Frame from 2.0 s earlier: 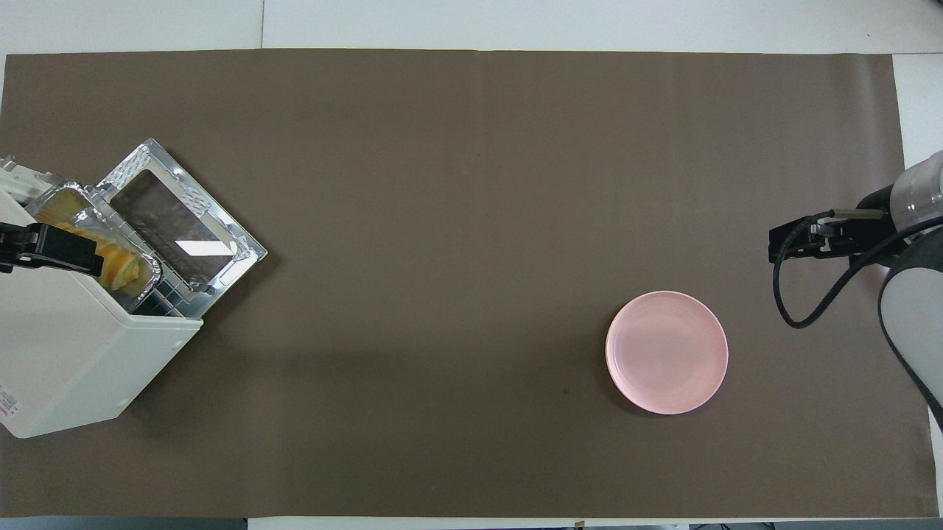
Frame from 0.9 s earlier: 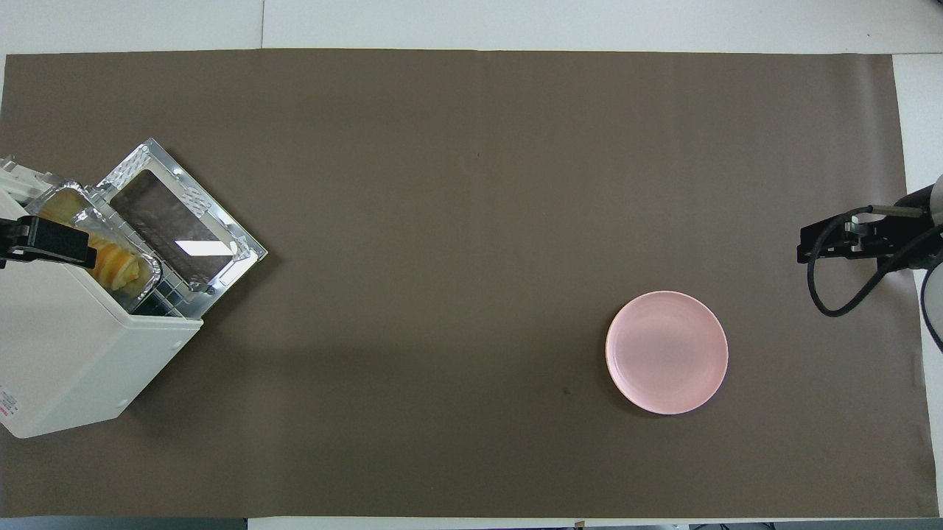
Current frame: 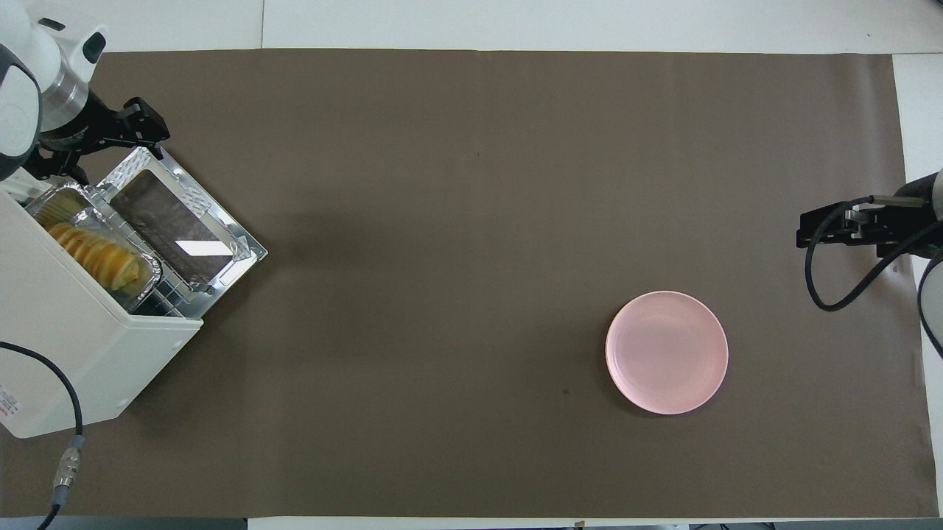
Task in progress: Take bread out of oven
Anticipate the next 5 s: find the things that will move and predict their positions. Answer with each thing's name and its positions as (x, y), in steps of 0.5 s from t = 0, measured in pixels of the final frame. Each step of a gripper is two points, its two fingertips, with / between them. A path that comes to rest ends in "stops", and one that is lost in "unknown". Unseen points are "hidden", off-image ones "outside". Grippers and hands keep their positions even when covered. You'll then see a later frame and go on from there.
aluminium foil tray: (91, 247) (91, 247) (91, 247) (91, 247) (91, 246) (109, 229) (188, 194) (349, 211) (436, 242) (464, 256) (459, 264)
ridged golden bread roll: (96, 256) (96, 256) (96, 256) (96, 256) (95, 254) (115, 233) (196, 192) (289, 188) hidden (467, 244) (462, 255)
robot's left gripper: (152, 151)/(82, 175) (162, 181)/(102, 210) (153, 203)/(96, 233) (162, 206)/(107, 236) (160, 218)/(121, 240) (134, 217)/(133, 218) (216, 159)/(215, 159) (401, 197)/(400, 197) (476, 247)/(475, 247) (504, 258)/(503, 258) (496, 267)/(495, 267)

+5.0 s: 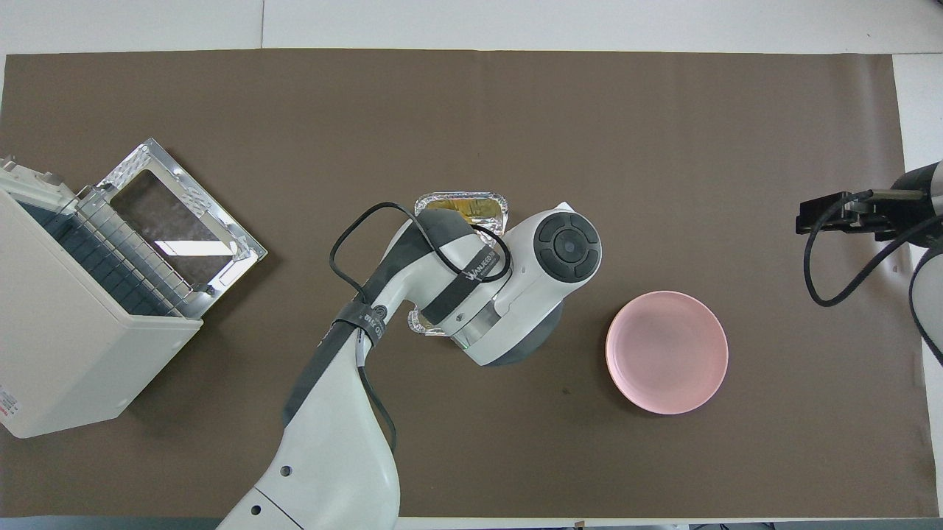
aluminium foil tray: (458, 265) (460, 268) (460, 268) (460, 268) (460, 268) (460, 268) (460, 268) (460, 268) (464, 270) (480, 260) (581, 214)
ridged golden bread roll: (461, 256) (463, 261) (463, 261) (463, 261) (463, 261) (463, 261) (463, 261) (463, 261) (465, 263) (481, 252) (578, 210)
robot's left gripper: (496, 267)/(495, 267) (499, 270)/(492, 269) (521, 245)/(467, 247) (389, 188)/(321, 205) (182, 204)/(107, 221) (119, 271)/(42, 285) (120, 267)/(42, 274) (124, 266)/(46, 272) (109, 265)/(30, 273) stops
robot's right gripper: (877, 231)/(803, 225) (877, 231)/(803, 225) (873, 230)/(798, 225) (747, 242)/(675, 239) (633, 253)/(569, 251) (586, 273)/(527, 267) (551, 278)/(496, 274) (538, 284)/(487, 280) (522, 289)/(500, 286) (519, 281)/(518, 281) (625, 234)/(624, 234)

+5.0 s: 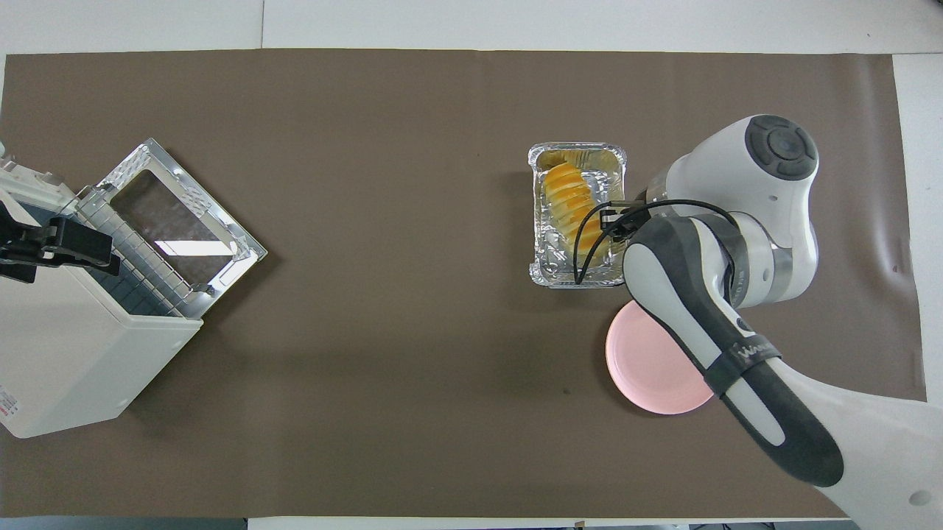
aluminium foil tray: (578, 215) (651, 203) (663, 203) stops
ridged golden bread roll: (575, 211) (645, 200) (656, 201) (661, 202) (660, 203) (660, 203) (660, 203) (661, 203) (663, 203) (678, 186) (632, 179)
robot's right gripper: (621, 235)/(620, 235) (691, 222)/(690, 222) (702, 221)/(701, 221) (707, 220)/(703, 220) (735, 194)/(692, 195) (702, 193)/(651, 200) (697, 200)/(649, 209) (687, 206)/(651, 214) (673, 210)/(667, 212) (687, 197)/(682, 198) (639, 192)/(634, 192)

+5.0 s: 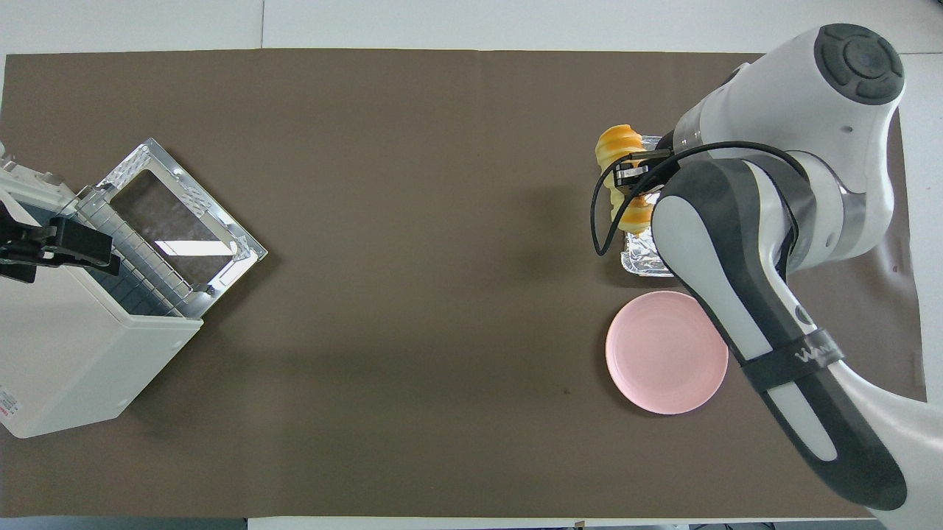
ridged golden bread roll: (628, 178) (648, 235) (673, 315) (673, 354) (671, 363) (666, 367) stops
robot's right gripper: (634, 193)/(628, 193) (668, 234)/(662, 234) (681, 332)/(675, 332) (682, 374)/(677, 374) (679, 372)/(674, 372) (691, 376)/(666, 376) (726, 345)/(670, 344) (749, 284)/(691, 282) (747, 225)/(689, 223) (803, 207)/(736, 207) (871, 220)/(792, 222)

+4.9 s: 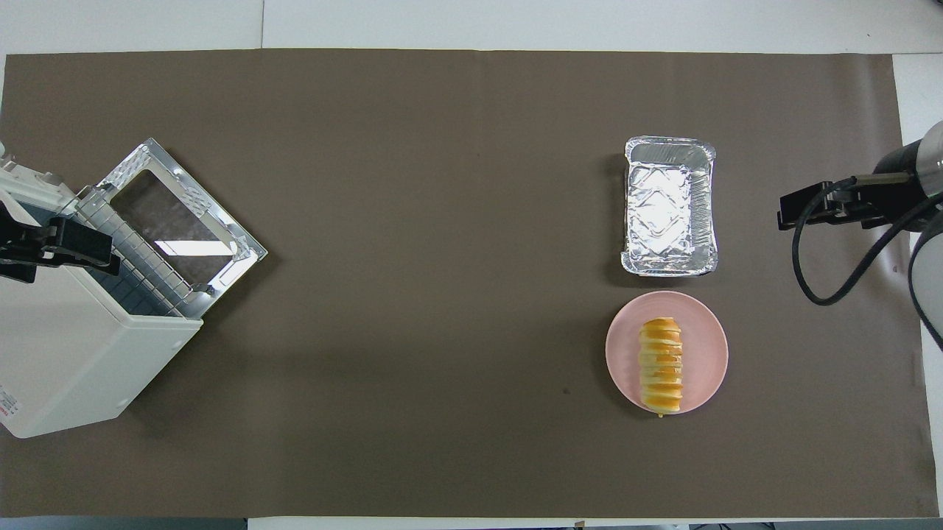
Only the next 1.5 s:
robot's right gripper: (863, 219)/(784, 221) (884, 221)/(805, 220) (890, 222)/(810, 220) (894, 222)/(814, 219)

